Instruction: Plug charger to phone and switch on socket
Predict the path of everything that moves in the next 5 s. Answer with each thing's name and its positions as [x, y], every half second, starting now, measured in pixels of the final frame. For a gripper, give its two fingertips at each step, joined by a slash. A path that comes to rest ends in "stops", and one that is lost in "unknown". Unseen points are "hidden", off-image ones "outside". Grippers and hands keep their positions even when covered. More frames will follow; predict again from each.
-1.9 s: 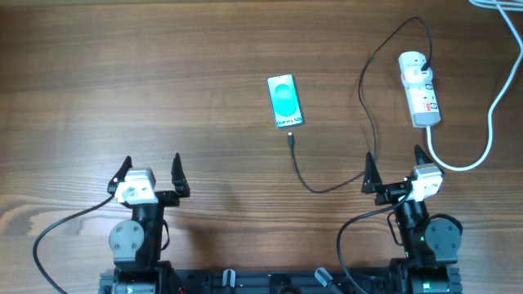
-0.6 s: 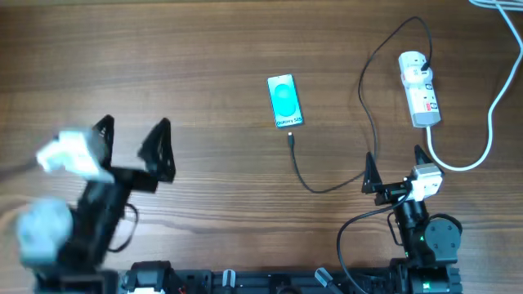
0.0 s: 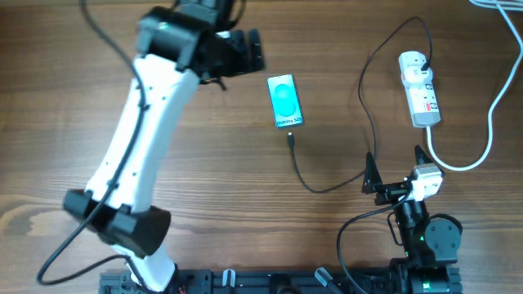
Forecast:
blue-screen Galaxy S25 phone: [284, 100] [284, 100] [284, 100] [284, 100] [284, 100] [284, 100] [284, 100] [284, 100] [281, 100] [282, 96] [287, 87]
robot's left gripper: [211, 68]/[257, 58] [252, 85]/[291, 70] [266, 93]/[304, 84] [269, 96]/[305, 90] [267, 103]/[302, 97] [268, 106]/[300, 102] [270, 107]/[302, 107] [270, 106]/[298, 104] [270, 105]/[295, 104] [272, 104]/[297, 103] [271, 97]/[291, 84]
robot's right gripper: [370, 153]/[414, 147] [370, 153]/[414, 147] [370, 153]/[414, 147] [370, 153]/[414, 147] [370, 153]/[414, 147] [370, 153]/[414, 147] [370, 153]/[414, 147] [370, 153]/[414, 147] [370, 153]/[414, 147] [364, 154]/[396, 149] [370, 133]/[404, 150]

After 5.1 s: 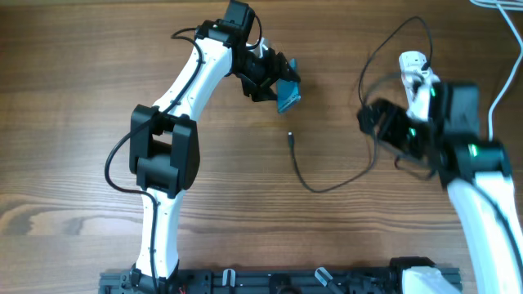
blue-screen Galaxy S25 phone: [288, 85] hidden hidden hidden hidden hidden [291, 77] [291, 76] [291, 75] stops
robot's left gripper: [281, 95]/[298, 81] [296, 96]/[309, 72] [297, 96]/[309, 73] [300, 94]/[311, 70] [299, 94]/[311, 70] [296, 96]/[314, 59] [296, 91]/[307, 61] [298, 85]/[306, 61] [301, 81]/[306, 63] [301, 78]/[305, 66] [300, 76]/[303, 66]
robot's right gripper: [358, 113]/[392, 130] [289, 101]/[330, 107] [298, 85]/[321, 92] [299, 85]/[310, 89] [300, 82]/[308, 85] [309, 82]/[309, 83] [300, 81]/[300, 82] [299, 76]/[299, 78] [298, 75]/[298, 76] stops

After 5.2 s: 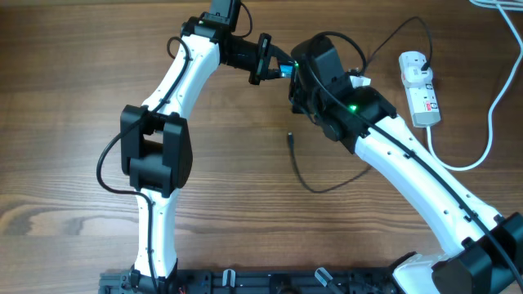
blue-screen Galaxy S25 phone: [291, 71] [291, 69] [291, 67] [264, 64] [238, 61] [211, 58] [204, 59] [203, 60] [205, 59] [207, 56] [220, 46]
robot's left gripper: [301, 74]/[303, 66] [301, 69]/[301, 68] [301, 67]/[302, 66] [277, 59]/[277, 59] [239, 50]/[240, 49] [211, 50]/[212, 49] [204, 51]/[205, 51] [204, 52]/[205, 51] [205, 51]/[205, 51] [206, 50]/[207, 49] [217, 40]/[217, 39]
robot's right gripper: [298, 71]/[298, 72] [298, 69]/[298, 70] [296, 56]/[294, 78] [297, 59]/[334, 79] [291, 96]/[335, 98] [276, 144]/[307, 141] [285, 146]/[298, 144] [287, 148]/[300, 145] [294, 150]/[297, 149] [294, 152]/[294, 151] [288, 137]/[288, 137]

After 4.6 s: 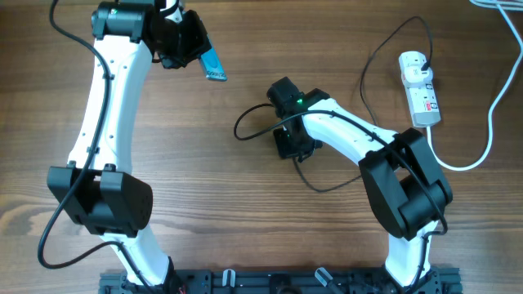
blue-screen Galaxy S25 phone: [208, 55] [224, 44] [240, 32] [253, 36] [263, 41] [270, 40] [271, 40] stops
black charger cable: [365, 109] [358, 104] [350, 99] [346, 94] stops
robot's left gripper: [208, 48]/[209, 47] [217, 40]/[218, 39] [243, 28]/[244, 27] [258, 36]/[258, 36] [271, 43]/[272, 42] [273, 40]/[274, 40] [277, 40]/[277, 40] stops
robot's right gripper: [293, 152]/[293, 152] [283, 141]/[283, 141] [271, 126]/[271, 126] [264, 115]/[265, 115] [267, 112]/[267, 112] stops

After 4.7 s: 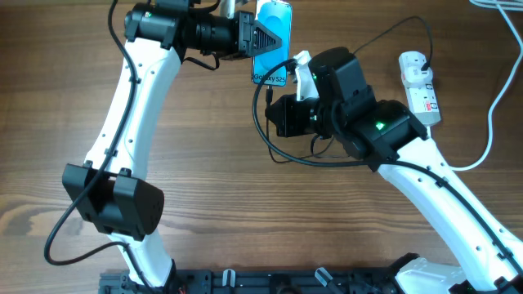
blue-screen Galaxy S25 phone: [272, 43] [272, 44] [272, 44] [272, 44] [273, 44] [274, 45] [275, 46] [271, 47] [245, 52] [188, 65] [147, 75]
robot's left gripper: [278, 43]/[279, 43] [280, 43]/[280, 43] [280, 43]/[280, 43] [278, 44]/[279, 44] [278, 44]/[279, 44] [278, 44]/[279, 44] [282, 48]/[282, 47] [281, 51]/[282, 51] [242, 44]/[243, 43] [186, 58]/[186, 58] [132, 73]/[132, 72]
robot's right gripper: [268, 112]/[268, 112] [266, 113]/[266, 113] [265, 112]/[266, 112] [265, 112]/[266, 112] [265, 113]/[265, 113] [265, 112]/[266, 112] [265, 113]/[265, 113] [268, 109]/[268, 109] [269, 116]/[282, 115] [254, 110]/[270, 107] [241, 105]/[253, 102]

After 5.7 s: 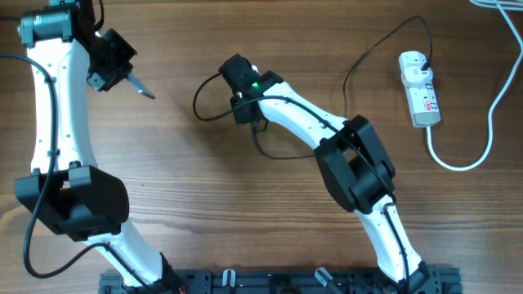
blue-screen Galaxy S25 phone: [131, 78] [131, 78] [169, 19] [179, 7] [191, 8] [200, 9] stops
black charger cable: [344, 95] [346, 92] [330, 86] [318, 80] [315, 78] [315, 77] stops
robot's left gripper: [129, 74]/[129, 73] [129, 73]/[130, 72] [179, 3]/[179, 3] outside outside [206, 0]/outside [206, 0]/outside outside outside outside [216, 2]/[216, 2]
robot's right gripper: [249, 111]/[256, 109] [251, 109]/[251, 109] [220, 86]/[221, 86] [210, 75]/[210, 75] [201, 79]/[201, 79] [211, 70]/[211, 70] [210, 69]/[210, 69] [208, 66]/[208, 66] [206, 63]/[206, 63] [208, 62]/[208, 62] [215, 40]/[220, 38]

